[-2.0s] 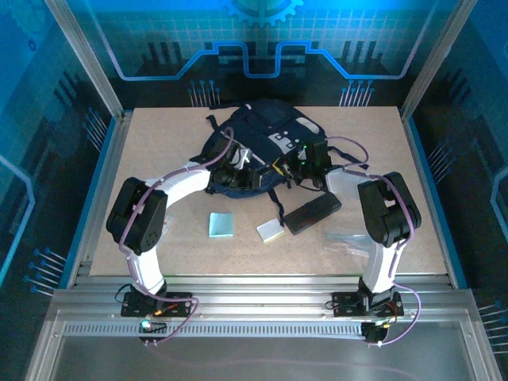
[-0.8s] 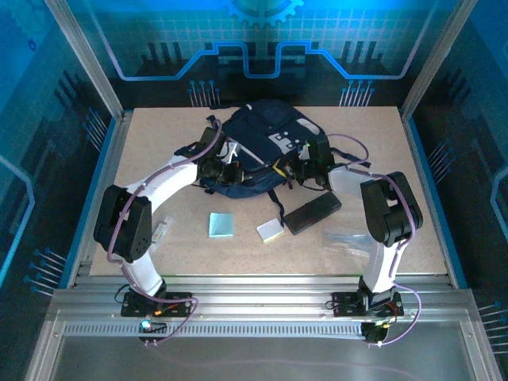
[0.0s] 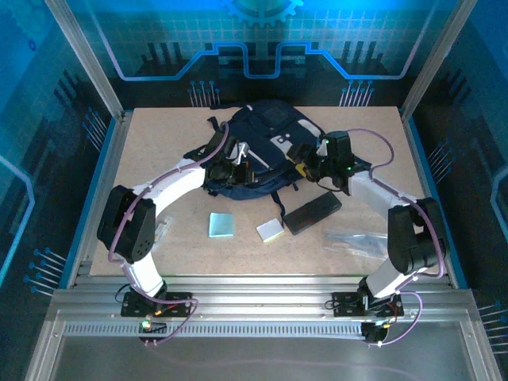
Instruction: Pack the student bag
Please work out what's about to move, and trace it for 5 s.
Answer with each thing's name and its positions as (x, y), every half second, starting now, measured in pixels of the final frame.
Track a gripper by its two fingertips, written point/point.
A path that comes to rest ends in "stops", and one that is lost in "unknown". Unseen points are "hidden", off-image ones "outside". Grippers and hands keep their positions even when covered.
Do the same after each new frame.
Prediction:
navy blue backpack: (264, 149) (268, 148) (271, 149) stops
robot's left gripper: (250, 179)/(251, 179) (252, 182)/(253, 182) (227, 174)/(228, 174) (199, 159)/(199, 159) (216, 167)/(230, 164) (232, 169)/(239, 167) (235, 180)/(236, 180) (224, 170)/(241, 163) (231, 163)/(244, 154) (229, 168)/(235, 156) (235, 167)/(238, 159)
robot's right gripper: (287, 154)/(297, 166) (267, 177)/(269, 179) (277, 177)/(277, 177) (292, 176)/(292, 176) (296, 173)/(297, 173) (285, 156)/(295, 165) (279, 170)/(285, 175) (287, 152)/(287, 153) (287, 147)/(287, 147) stops

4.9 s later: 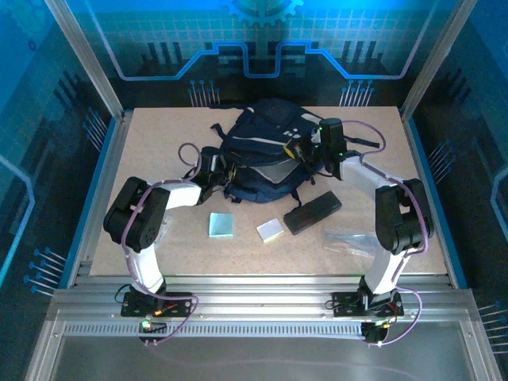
navy blue backpack: (273, 151) (275, 151) (275, 151) (275, 151) (275, 151) (275, 151) (275, 151) (270, 152) (281, 157) (296, 161) (297, 162)
black pencil case: (313, 213) (313, 213) (313, 213) (313, 213) (313, 213) (313, 213) (313, 213) (313, 213) (317, 216) (322, 220) (325, 222)
robot's left gripper: (235, 167)/(237, 159) (244, 170)/(249, 161) (234, 168)/(246, 167) (237, 164)/(252, 167) (245, 166)/(255, 167) (248, 167)/(251, 168) (245, 171)/(245, 171) (216, 162)/(217, 162) (253, 173)/(253, 173) (276, 179)/(277, 179) (275, 185)/(276, 185)
robot's right gripper: (286, 147)/(286, 147) (291, 145)/(292, 146) (293, 146)/(293, 146) (292, 145)/(293, 146) (293, 144)/(293, 144) (293, 144)/(293, 144) (292, 145)/(293, 145) (300, 140)/(301, 140) (302, 143)/(310, 156) (304, 169)/(314, 186) (287, 169)/(289, 174)

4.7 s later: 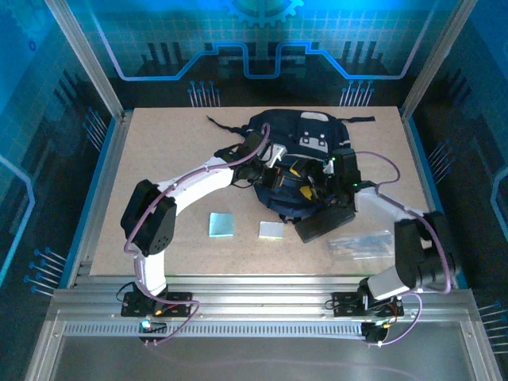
navy blue backpack: (299, 163) (295, 161) (290, 159) (282, 157) (268, 154) (255, 152) stops
black pencil case: (325, 222) (325, 222) (325, 222) (325, 221) (325, 221) (325, 221) (324, 221) (323, 221) (322, 221) (321, 223) (335, 199)
robot's left gripper: (280, 181)/(280, 181) (272, 184)/(273, 184) (248, 173)/(248, 173) (239, 162)/(240, 162) (216, 171)/(216, 171) (189, 165)/(215, 160) (217, 165)/(242, 163) (216, 168)/(242, 167) (215, 167)/(241, 166) (228, 163)/(253, 164) (253, 156)/(275, 169)
robot's right gripper: (292, 170)/(301, 188) (286, 168)/(287, 170) (286, 165)/(287, 167) (286, 166)/(287, 167) (267, 162)/(268, 163) (279, 155)/(299, 162) (317, 198)/(344, 208) (306, 214)/(329, 230) (309, 217)/(328, 231) (313, 220)/(327, 229) (327, 193)/(343, 199)

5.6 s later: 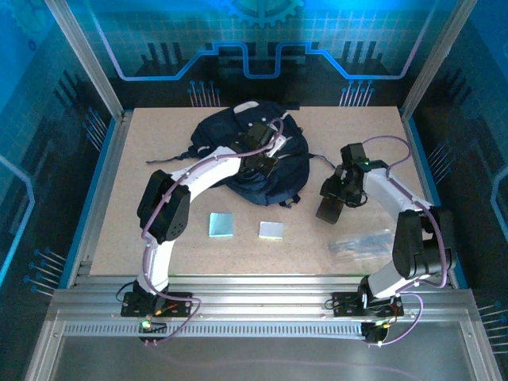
black pencil case: (336, 194) (317, 173) (316, 171) (289, 156) (264, 147) (252, 149) (249, 146) (248, 146) hidden hidden hidden
clear plastic ruler pouch: (363, 247) (363, 247) (363, 247) (363, 247) (363, 247) (363, 247) (363, 247) (363, 247) (363, 247) (363, 247) (359, 234)
robot's left gripper: (268, 163)/(268, 163) (259, 151)/(262, 152) (260, 151)/(261, 151) (255, 135)/(256, 135) (254, 130)/(255, 130) (253, 126)/(254, 126) (253, 128)/(254, 128) (256, 136)/(257, 136) (237, 151)/(260, 150) (233, 150)/(256, 149) (233, 150)/(256, 148)
robot's right gripper: (326, 195)/(342, 201) (309, 174)/(325, 180) (307, 173)/(322, 178) (280, 155)/(293, 164) (256, 145)/(266, 157) (247, 142)/(256, 154) (252, 151)/(260, 158) (306, 187)/(331, 201) (336, 237)/(358, 258) (345, 239)/(359, 261) (351, 246)/(354, 250)

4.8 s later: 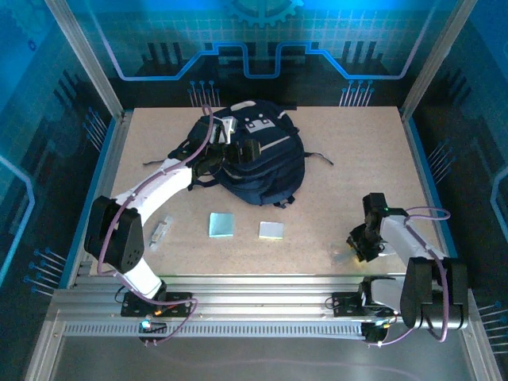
navy blue backpack: (250, 152) (250, 152) (250, 152) (250, 151) (248, 150) (251, 151) (252, 150) (263, 153) (280, 159) stops
clear plastic ruler pouch: (363, 248) (354, 212) (345, 176) (342, 173) (313, 160) (278, 145) hidden hidden hidden hidden hidden
robot's left gripper: (233, 150)/(256, 149) (234, 151)/(258, 150) (259, 152)/(282, 165) (268, 159)/(272, 162) (265, 141)/(265, 142) (261, 127)/(262, 127) (265, 124)/(266, 124) (270, 123)/(271, 123) (290, 121)/(290, 121) (295, 125)/(296, 125) (297, 126)/(298, 126)
robot's right gripper: (352, 249)/(356, 255) (351, 230)/(353, 232) (340, 185)/(341, 186) (338, 182)/(338, 183) (311, 172)/(312, 173) (269, 147)/(269, 147) (248, 141)/(248, 142) (266, 141)/(273, 150) (310, 128)/(325, 138) (316, 147)/(324, 154) (304, 136)/(309, 141)

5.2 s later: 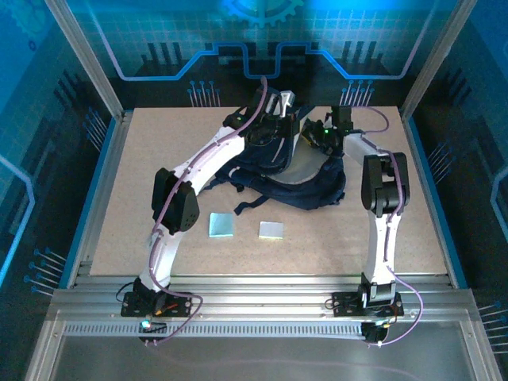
navy blue backpack: (280, 160) (280, 160) (280, 160) (280, 160) (280, 160) (278, 157) (292, 165) (292, 164) (290, 159) (288, 153) (286, 148)
robot's left gripper: (297, 127)/(298, 127) (296, 123)/(297, 123) (296, 123)/(297, 123) (296, 123)/(296, 123) (297, 124)/(298, 124) (297, 124)/(298, 124) (291, 121)/(310, 121) (241, 154)/(261, 148) (246, 168)/(262, 156) (255, 155)/(255, 155) (248, 153)/(249, 152)
robot's right gripper: (302, 135)/(303, 137) (293, 143)/(294, 144) (286, 145)/(293, 153) (290, 149)/(290, 150) (284, 161)/(284, 161) (291, 154)/(300, 162) (312, 159)/(326, 167) (309, 194)/(326, 203) (316, 194)/(332, 205) (315, 185)/(329, 194) (311, 160)/(329, 166)

